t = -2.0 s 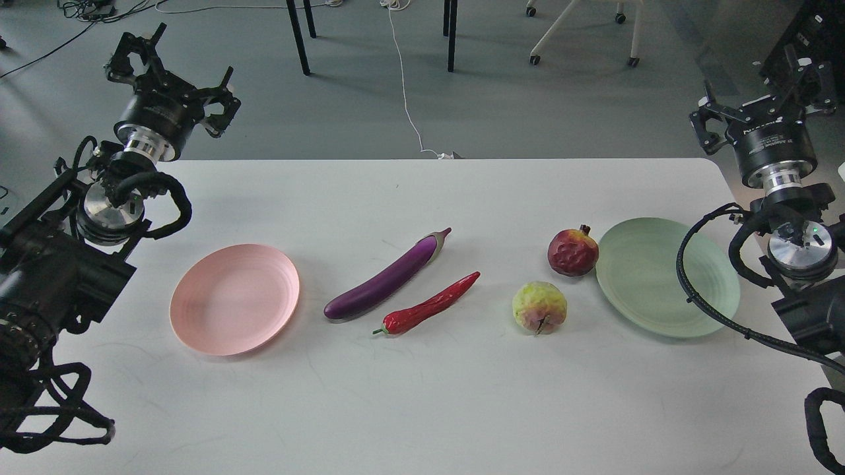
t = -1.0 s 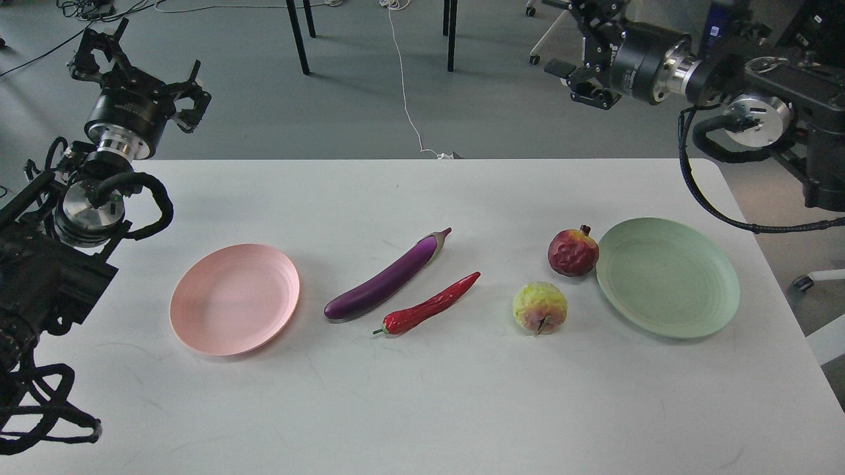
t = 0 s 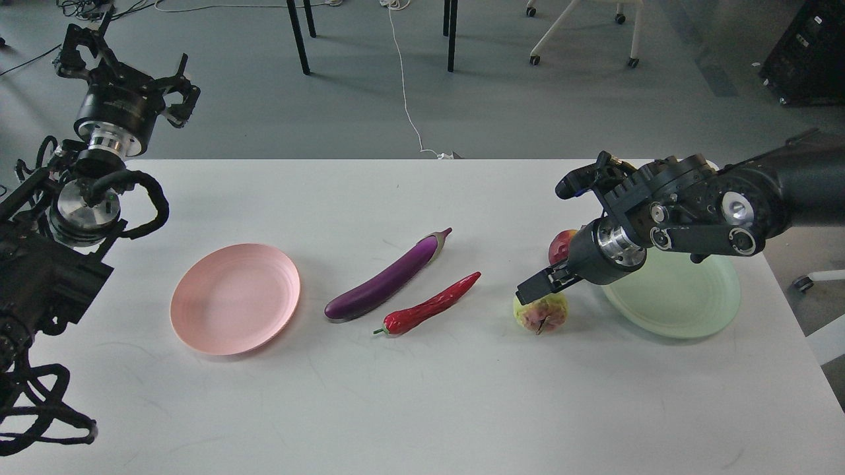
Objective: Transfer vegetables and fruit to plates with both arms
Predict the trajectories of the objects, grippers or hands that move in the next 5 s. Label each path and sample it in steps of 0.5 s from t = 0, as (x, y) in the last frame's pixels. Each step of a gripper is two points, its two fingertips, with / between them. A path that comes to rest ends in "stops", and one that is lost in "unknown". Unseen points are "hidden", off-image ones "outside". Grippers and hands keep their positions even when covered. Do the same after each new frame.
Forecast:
yellow-green round fruit: (540, 307) (540, 310) (549, 271) (670, 279) (686, 292) (684, 301) stops
red pomegranate: (573, 252) (573, 252) (573, 252) (572, 250) (573, 249) (573, 249) (573, 249) (570, 246) (589, 227) (669, 238) (660, 240)
robot's left gripper: (112, 17)/(182, 53) (123, 29)/(191, 63) (113, 27)/(182, 62) (99, 27)/(170, 62) (101, 29)/(170, 64) (93, 26)/(164, 61) (97, 33)/(167, 68) (95, 35)/(165, 70) (92, 34)/(162, 69) (94, 35)/(164, 69) (93, 24)/(163, 63)
robot's right gripper: (523, 299)/(565, 280) (517, 315)/(552, 295) (535, 273)/(558, 261) (658, 275)/(684, 262) (660, 299)/(706, 278) (613, 242)/(656, 218) (557, 252)/(592, 224) (561, 268)/(584, 249) (581, 229)/(603, 212) (654, 262)/(689, 244) (644, 249)/(691, 234)

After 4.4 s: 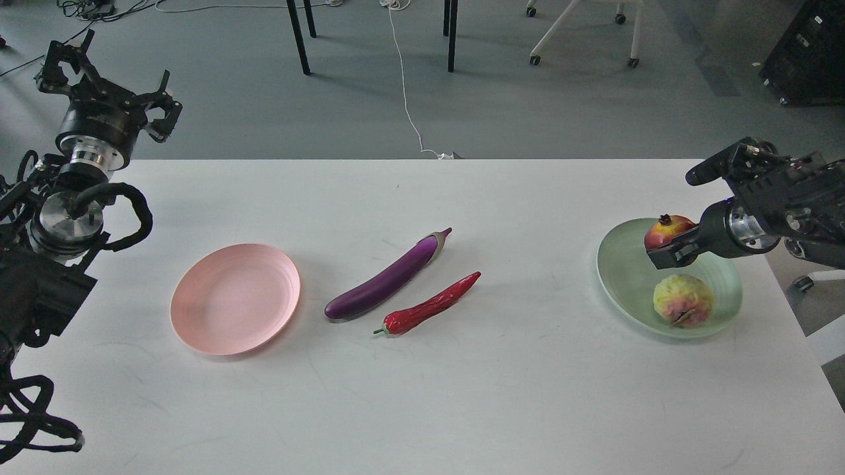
red pomegranate: (671, 237) (662, 240) (653, 242) stops
red chili pepper: (428, 306) (428, 306) (428, 306) (428, 306) (428, 306) (428, 306) (367, 295) (290, 280) (244, 282) (242, 291) (240, 293)
robot's left gripper: (94, 35)/(164, 70) (97, 31)/(166, 67) outside/(208, 3) (434, 74)/(405, 99) (497, 294)/(470, 255) (434, 331)/(423, 307) (414, 320)/(412, 317) (293, 261)/(290, 258) (237, 307)/(207, 288) (347, 240)/(320, 218) (387, 288)/(368, 265)
robot's right gripper: (655, 257)/(685, 241) (637, 260)/(682, 242) (615, 106)/(652, 125) (688, 3)/(656, 66) (770, 95)/(709, 138) (765, 94)/(701, 135) (763, 85)/(698, 126) (763, 60)/(697, 104) (748, 57)/(683, 101) (776, 68)/(709, 112) (775, 75)/(709, 118)

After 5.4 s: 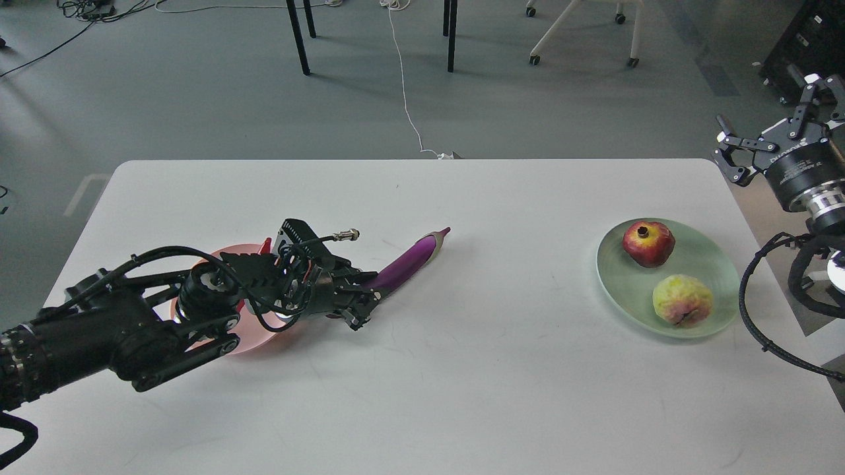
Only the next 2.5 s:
purple eggplant: (387, 277) (317, 244) (246, 293) (246, 300) stops
robot's left gripper: (380, 295)/(377, 292) (288, 276)/(284, 271) (239, 325)/(214, 299) (252, 265)/(217, 247) (279, 61)/(263, 97) (192, 22)/(230, 77)
robot's right gripper: (788, 69)/(721, 114) (795, 61)/(727, 106) (791, 62)/(723, 108) (799, 56)/(729, 102) outside/(777, 47) (800, 23)/(721, 61)

